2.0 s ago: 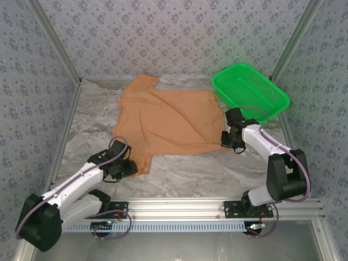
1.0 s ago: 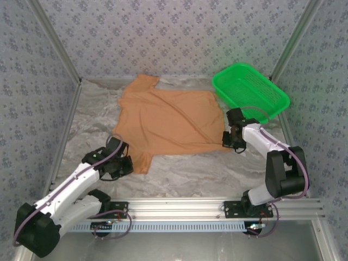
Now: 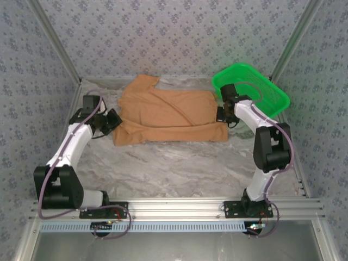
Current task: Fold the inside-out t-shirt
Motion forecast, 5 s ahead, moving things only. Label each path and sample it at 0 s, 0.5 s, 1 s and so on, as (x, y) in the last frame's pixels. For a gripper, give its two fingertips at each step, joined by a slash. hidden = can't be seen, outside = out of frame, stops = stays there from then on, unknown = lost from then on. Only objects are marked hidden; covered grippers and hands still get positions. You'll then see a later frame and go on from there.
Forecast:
robot's left gripper: (121, 122)/(121, 122) (122, 115)/(122, 115) (120, 115)/(120, 115) (120, 115)/(120, 115) (123, 111)/(123, 111) (120, 111)/(126, 105) (130, 123)/(137, 118) (133, 122)/(136, 120) (137, 108)/(137, 108) (139, 106)/(144, 103) (128, 118)/(136, 113)
robot's right gripper: (225, 120)/(225, 120) (219, 114)/(220, 114) (216, 110)/(217, 110) (219, 111)/(220, 111) (217, 110)/(220, 110) (214, 108)/(221, 107) (212, 109)/(220, 108) (212, 110)/(219, 109) (212, 110)/(219, 109) (210, 111)/(217, 110) (187, 117)/(194, 116)

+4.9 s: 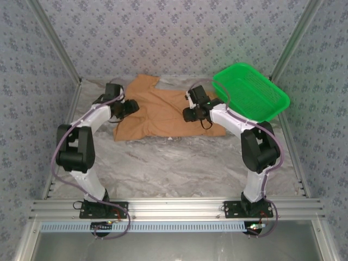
orange t-shirt: (165, 111) (166, 111) (169, 114) (172, 126) stops
robot's left gripper: (129, 113)/(137, 108) (129, 133)/(137, 128) (126, 138)/(133, 134) (128, 155)/(136, 150) (126, 127)/(133, 123) (126, 126)/(132, 122) (128, 127)/(132, 124) (130, 125)/(133, 123) (130, 123)/(135, 120) (129, 130)/(135, 126) (129, 151)/(136, 147)
robot's right gripper: (187, 116)/(195, 114) (210, 129)/(217, 129) (220, 132)/(227, 134) (227, 144)/(234, 146) (174, 124)/(181, 123) (150, 127)/(158, 126) (144, 130)/(152, 127) (151, 126)/(154, 125) (157, 122)/(161, 121) (157, 125)/(163, 124) (170, 146)/(176, 144)

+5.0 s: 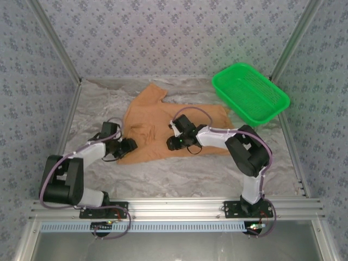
orange t-shirt: (172, 128) (171, 130) (170, 130) (171, 130) (171, 129) (172, 129) (172, 132) (172, 136) stops
robot's left gripper: (129, 152)/(136, 147) (130, 138)/(137, 134) (133, 130)/(139, 126) (136, 121)/(142, 117) (141, 130)/(147, 126) (142, 122)/(149, 118) (131, 149)/(138, 145) (124, 163)/(131, 158) (118, 145)/(127, 138) (125, 121)/(133, 115) (125, 121)/(133, 116)
robot's right gripper: (170, 146)/(176, 144) (170, 146)/(176, 144) (170, 146)/(176, 145) (172, 147)/(178, 145) (172, 147)/(179, 145) (179, 139)/(187, 137) (217, 142)/(225, 143) (221, 158)/(228, 160) (218, 137)/(228, 139) (222, 118)/(230, 118) (229, 121)/(234, 121)

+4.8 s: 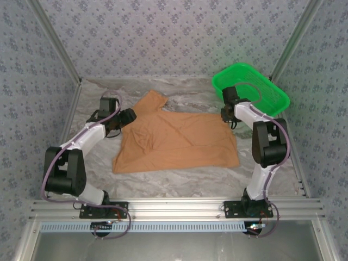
green plastic basket: (250, 93) (251, 93) (253, 92) (257, 92) stops
robot's left gripper: (125, 121)/(133, 116) (125, 121)/(133, 116) (125, 121)/(133, 116) (126, 122)/(135, 117) (128, 124)/(137, 119) (128, 124)/(137, 119) (128, 122)/(137, 117) (137, 98)/(146, 96) (144, 92)/(153, 91) (149, 94)/(154, 93) (152, 92)/(152, 92)
robot's right gripper: (229, 118)/(235, 118) (228, 119)/(234, 119) (231, 117)/(236, 116) (234, 115)/(240, 114) (228, 118)/(234, 117) (227, 118)/(233, 118) (230, 117)/(231, 117) (229, 112)/(229, 112) (224, 112)/(224, 112) stops

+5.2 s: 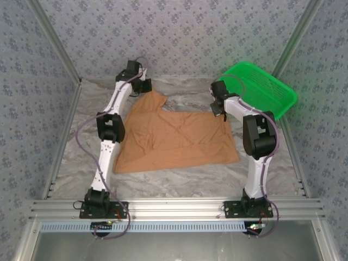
orange t-shirt: (171, 137) (171, 133) (174, 140) (175, 144) (175, 145) (175, 146) stops
robot's left gripper: (150, 89)/(150, 89) (144, 82)/(144, 82) (137, 108)/(137, 108) (133, 121)/(133, 121) (130, 127)/(130, 127) (132, 142)/(132, 142) (133, 151)/(133, 151) (131, 156)/(136, 154) (135, 138)/(144, 135) stops
robot's right gripper: (223, 108)/(223, 108) (229, 109)/(229, 109) (231, 115)/(232, 115) (226, 119)/(226, 119) (233, 124)/(233, 124) (233, 127)/(234, 126) (225, 133)/(232, 130) (208, 131)/(215, 129) (217, 124)/(225, 123) (228, 134)/(232, 135) (231, 141)/(237, 141)

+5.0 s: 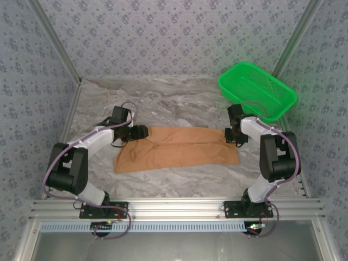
robot's left gripper: (136, 136)/(146, 134) (135, 136)/(146, 133) (134, 136)/(145, 133) (133, 137)/(145, 134) (139, 137)/(150, 134) (148, 138)/(152, 137) (157, 157)/(161, 157) (141, 142)/(149, 141) (148, 140)/(149, 140) (157, 158)/(160, 158) (142, 147)/(150, 146)
robot's right gripper: (231, 141)/(237, 141) (231, 132)/(236, 133) (232, 133)/(233, 133) (235, 124)/(239, 124) (217, 128)/(222, 127) (216, 129)/(220, 128) (216, 130)/(220, 130) (212, 131)/(216, 130) (212, 131)/(216, 130) (212, 131)/(217, 131) (209, 131)/(213, 131)

